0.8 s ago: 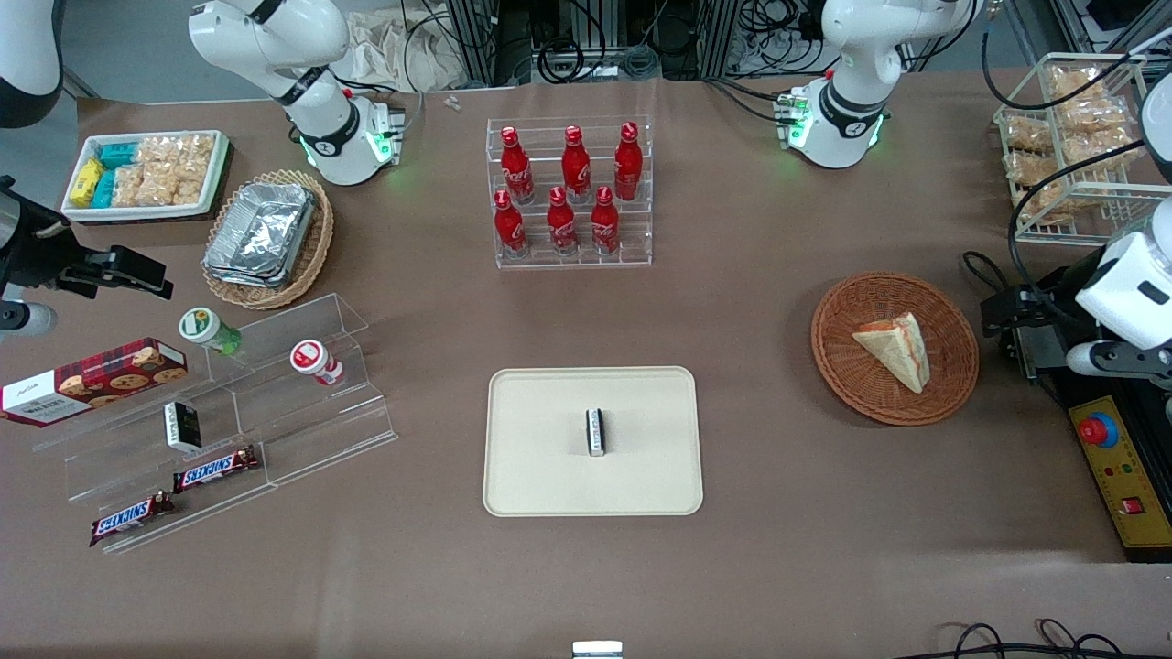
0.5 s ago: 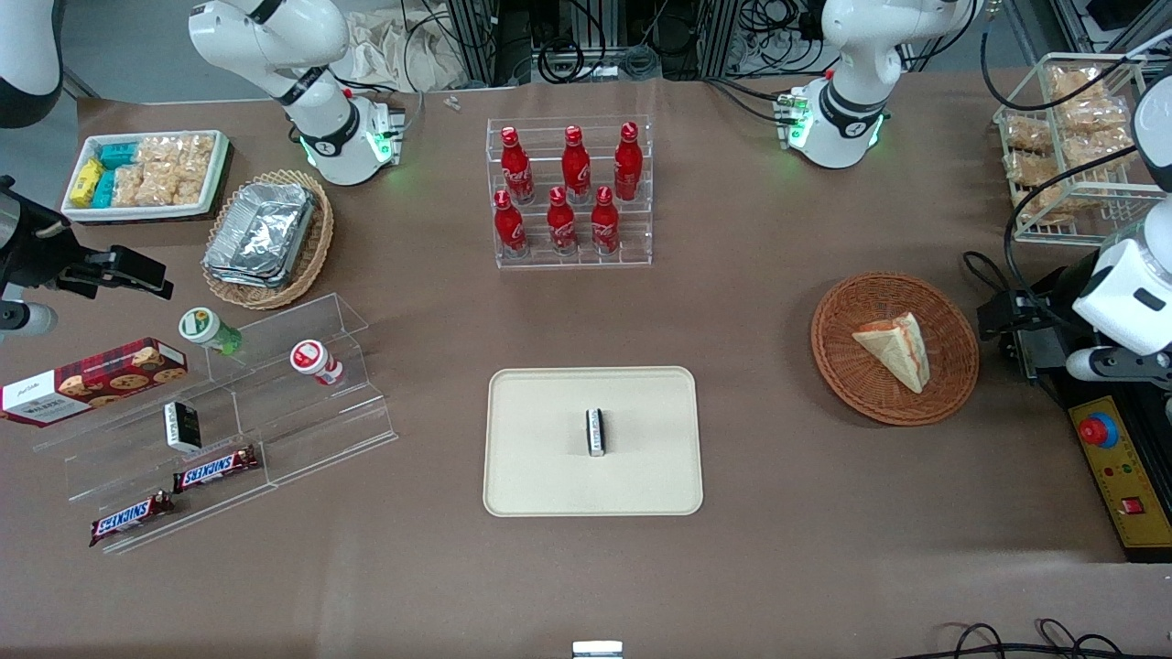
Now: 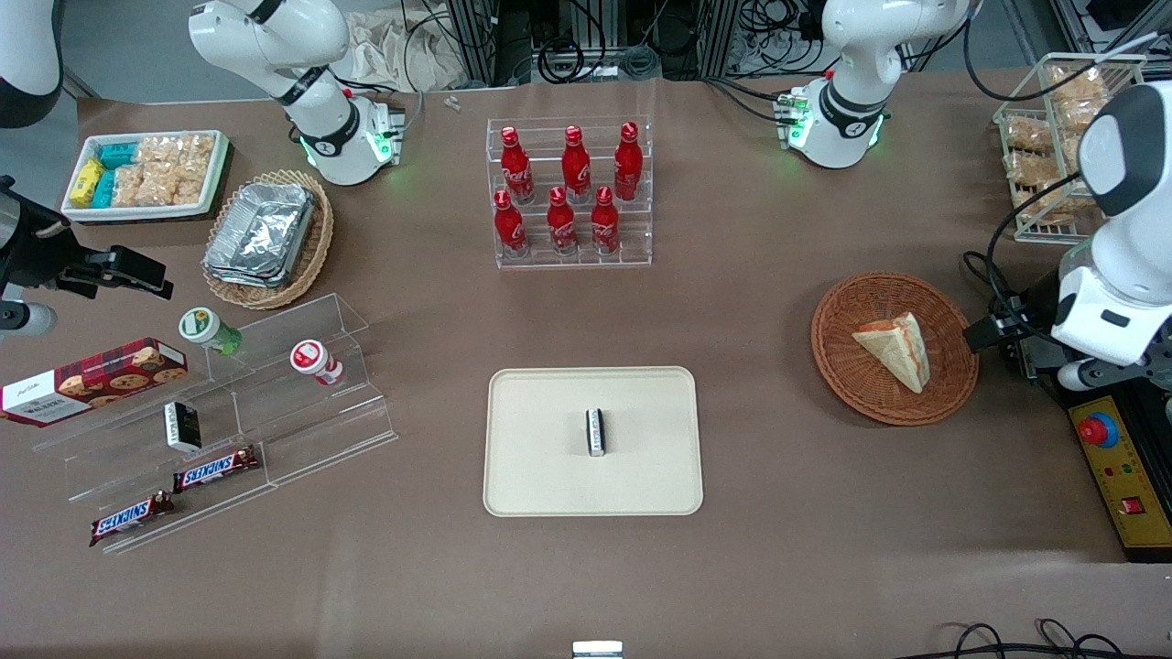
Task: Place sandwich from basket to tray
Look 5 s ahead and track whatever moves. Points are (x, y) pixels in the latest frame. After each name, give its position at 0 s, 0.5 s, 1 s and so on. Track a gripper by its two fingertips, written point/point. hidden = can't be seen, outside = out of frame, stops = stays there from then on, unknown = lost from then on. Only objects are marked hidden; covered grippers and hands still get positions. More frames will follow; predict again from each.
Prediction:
triangular wrapped sandwich: (897, 350) (897, 350) (897, 350) (897, 350) (897, 351) (904, 361) (940, 338) (831, 350) (711, 403) (677, 432) (673, 434)
gripper: (971, 349)/(1036, 331) (932, 348)/(963, 310) (903, 351)/(932, 312) (889, 353)/(917, 317) (874, 360)/(900, 326) (887, 360)/(897, 346) (939, 329)/(948, 320) (822, 315)/(835, 311) (693, 384)/(705, 383) (671, 417)/(681, 416) (656, 418)/(683, 418)

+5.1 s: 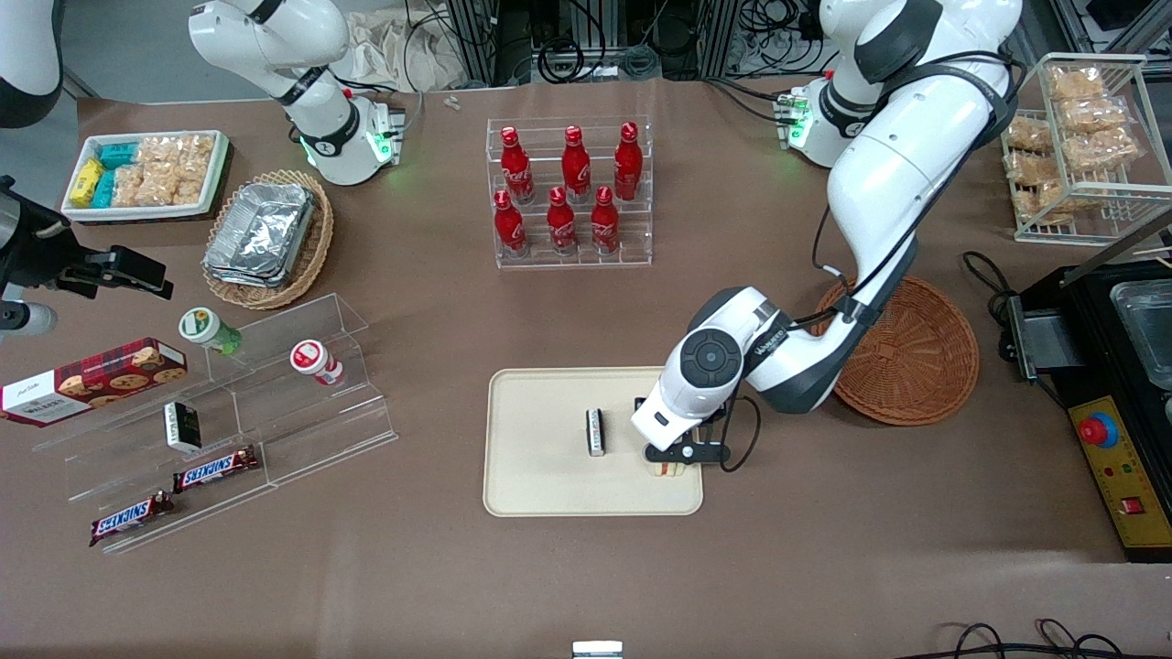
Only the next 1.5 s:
gripper: (652, 420)/(690, 420) (674, 420)/(728, 407) (835, 337)/(902, 329) (970, 296)/(1038, 303)

